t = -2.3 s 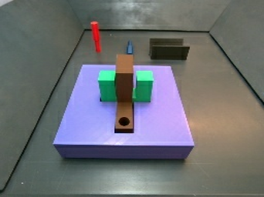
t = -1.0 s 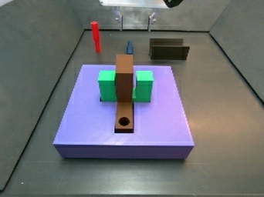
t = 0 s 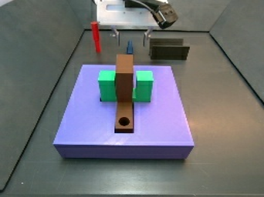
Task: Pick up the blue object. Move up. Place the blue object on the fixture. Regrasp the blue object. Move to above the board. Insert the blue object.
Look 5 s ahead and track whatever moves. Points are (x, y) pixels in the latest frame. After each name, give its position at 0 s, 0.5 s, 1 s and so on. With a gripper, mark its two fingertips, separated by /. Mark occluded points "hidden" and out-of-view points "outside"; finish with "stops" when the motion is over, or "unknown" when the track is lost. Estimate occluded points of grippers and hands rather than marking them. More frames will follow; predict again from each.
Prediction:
blue peg: (130, 49) (130, 49) (130, 49) (130, 49) (130, 48) (131, 48) (133, 48) (133, 39) (137, 33) (148, 33) (161, 32)
gripper: (144, 45)/(119, 45) (142, 53)/(118, 53) (140, 55)/(117, 54) (141, 55)/(118, 54) (134, 54)/(123, 54) (136, 53)/(125, 53) (138, 54)/(127, 53) (139, 43)/(127, 43) (141, 38)/(129, 38) (154, 35)/(142, 36) (168, 31)/(156, 32)

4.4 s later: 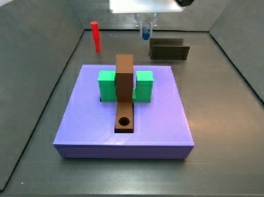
blue peg: (146, 33) (158, 32) (170, 31) (173, 34) (171, 40) (170, 42) stops
gripper: (152, 36)/(140, 36) (165, 32)/(153, 33) (179, 28)/(166, 29) (182, 32)/(169, 32) (179, 37)/(166, 37) (177, 39)/(165, 40) (187, 37)/(160, 38) (190, 32)/(162, 35) (193, 27)/(164, 30) (194, 22)/(164, 27) (189, 18)/(160, 25)

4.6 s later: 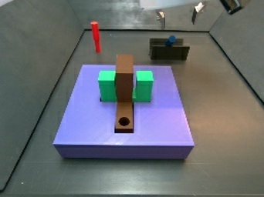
blue peg: (170, 42) (170, 42) (170, 42) (170, 42) hidden hidden hidden hidden hidden (179, 3) hidden
gripper: (193, 22)/(163, 26) (188, 18)/(159, 25) (190, 31)/(163, 37) (187, 35)/(160, 40) (185, 40)/(159, 42) (185, 41)/(159, 42) (177, 41)/(165, 41) (177, 40)/(165, 40) (176, 40)/(164, 40) (184, 8)/(170, 9) outside

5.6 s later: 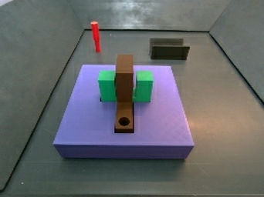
blue peg: hidden hidden hidden (113, 15) (116, 54) (118, 80) (120, 85) (122, 91) (124, 95) stops
gripper: outside outside outside outside (126, 42)/(96, 42) (132, 73)/(105, 73) (135, 79)/(108, 79) (135, 83)/(109, 83) (136, 88)/(111, 88) (137, 88)/(112, 88) (135, 86)/(110, 86)

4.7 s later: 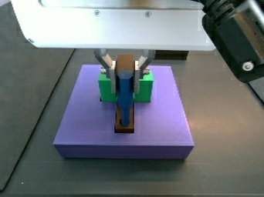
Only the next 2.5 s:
blue peg: (125, 97) (123, 97) (121, 97) (123, 102) (126, 107) (126, 108)
gripper: (137, 88)/(112, 87) (135, 86)/(110, 85) (133, 87)/(108, 87) (136, 98)/(112, 97) (138, 104)/(114, 104) (139, 103)/(115, 102)

